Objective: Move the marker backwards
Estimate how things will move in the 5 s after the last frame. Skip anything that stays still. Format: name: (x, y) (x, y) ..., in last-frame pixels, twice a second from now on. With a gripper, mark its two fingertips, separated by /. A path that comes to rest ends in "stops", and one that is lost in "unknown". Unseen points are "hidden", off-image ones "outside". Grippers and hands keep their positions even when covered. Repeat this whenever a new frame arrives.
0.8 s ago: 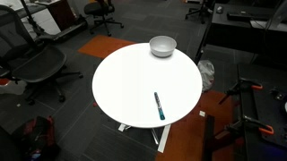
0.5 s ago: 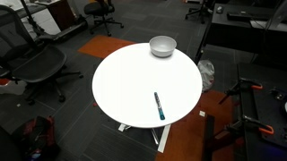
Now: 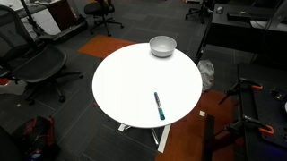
gripper: outside outside (239, 9)/(240, 17) (230, 32)/(221, 42) (220, 54)/(204, 65) (201, 67)/(183, 75) (192, 81)/(172, 89) (185, 90)/(165, 98) (177, 91)/(158, 99) (171, 92)/(153, 100) (167, 93)/(149, 100)

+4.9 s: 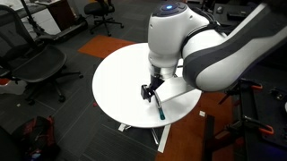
teal marker: (160, 106) (159, 106) (159, 106) (157, 104) (152, 93) (148, 82) (143, 75) (139, 73) (135, 71) (134, 75) (134, 75)
gripper: (168, 93)/(150, 100) (166, 95)/(149, 103) (164, 99)/(151, 104) (158, 101)/(154, 102) (152, 97)/(148, 98) (147, 81)/(144, 83) (138, 66)/(135, 68) (136, 66)/(133, 67) (134, 67)/(131, 68) (134, 65)/(127, 69) (135, 59)/(121, 67)

